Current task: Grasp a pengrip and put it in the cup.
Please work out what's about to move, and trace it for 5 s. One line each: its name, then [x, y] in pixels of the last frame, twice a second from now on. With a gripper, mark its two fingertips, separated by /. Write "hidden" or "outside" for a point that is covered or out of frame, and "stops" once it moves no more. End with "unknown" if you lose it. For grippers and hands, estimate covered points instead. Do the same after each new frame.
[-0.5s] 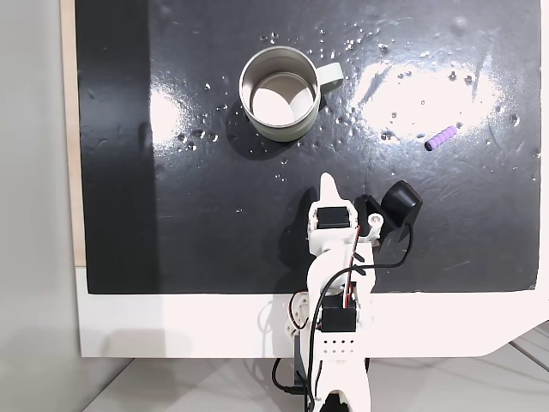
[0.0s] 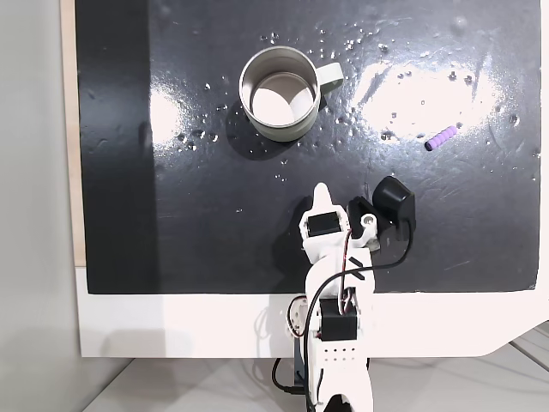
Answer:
gripper: [331, 184]/[331, 184] [381, 214]/[381, 214] [419, 207]/[418, 206] [462, 187]/[456, 171] [461, 173]/[456, 151] [478, 151]/[473, 125] [481, 135]/[476, 110] [455, 141]/[449, 117] [444, 145]/[435, 123] [452, 152]/[451, 148] [450, 145]/[450, 144]

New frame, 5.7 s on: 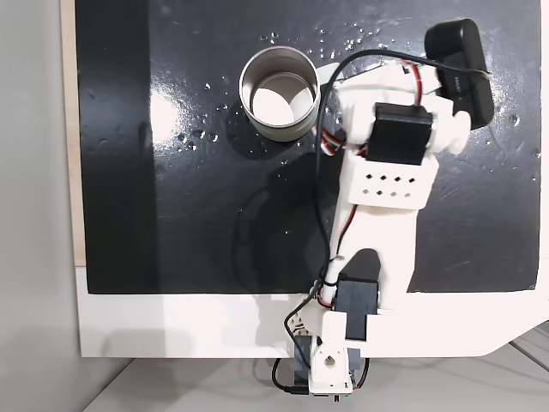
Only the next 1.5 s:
gripper: [367, 109]/[366, 108] [284, 88]/[283, 87] [279, 84]/[279, 82] [282, 82]/[274, 49]

